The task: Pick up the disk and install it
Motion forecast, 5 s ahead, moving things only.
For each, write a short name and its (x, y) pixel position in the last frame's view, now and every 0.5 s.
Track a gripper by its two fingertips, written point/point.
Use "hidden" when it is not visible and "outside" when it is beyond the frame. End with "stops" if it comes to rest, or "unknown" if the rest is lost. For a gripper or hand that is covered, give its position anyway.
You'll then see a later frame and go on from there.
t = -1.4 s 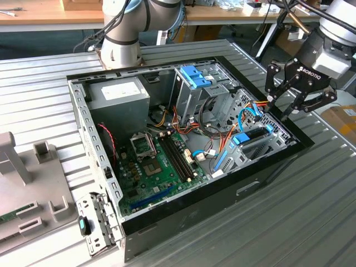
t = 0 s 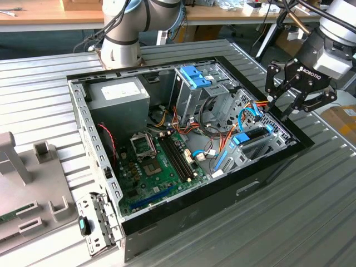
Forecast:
gripper: (269, 108)/(283, 115) (269, 108)/(284, 115) (270, 108)/(285, 115) (270, 108)/(285, 115) (271, 108)/(286, 114) (272, 107)/(287, 113) (270, 105)/(284, 111) (269, 103)/(282, 109) stops

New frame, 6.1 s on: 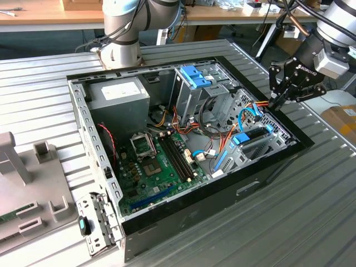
gripper: (272, 104)/(276, 105) (273, 102)/(277, 104) (273, 102)/(277, 104) (274, 103)/(276, 104) (274, 102)/(277, 103) (277, 98)/(280, 99) (277, 97)/(279, 99) (273, 99)/(275, 100) (270, 101)/(273, 102) stops

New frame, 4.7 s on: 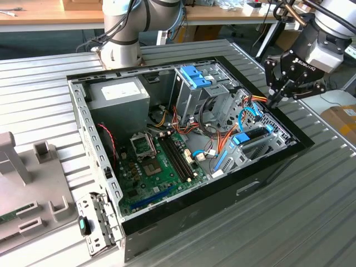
gripper: (271, 101)/(273, 103) (271, 101)/(273, 103) (268, 102)/(271, 103) (264, 104)/(266, 105) (264, 105)/(267, 106) (266, 106)/(268, 107) stops

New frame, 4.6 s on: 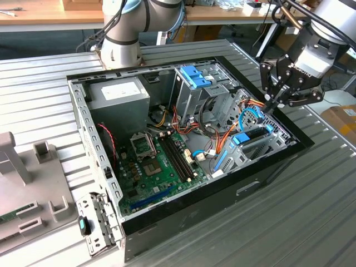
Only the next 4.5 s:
gripper: (267, 107)/(270, 109) (267, 108)/(270, 110) (262, 109)/(264, 111) (258, 106)/(261, 108) (256, 104)/(259, 106) (256, 102)/(259, 103) (260, 99)/(262, 101) (265, 98)/(267, 100) stops

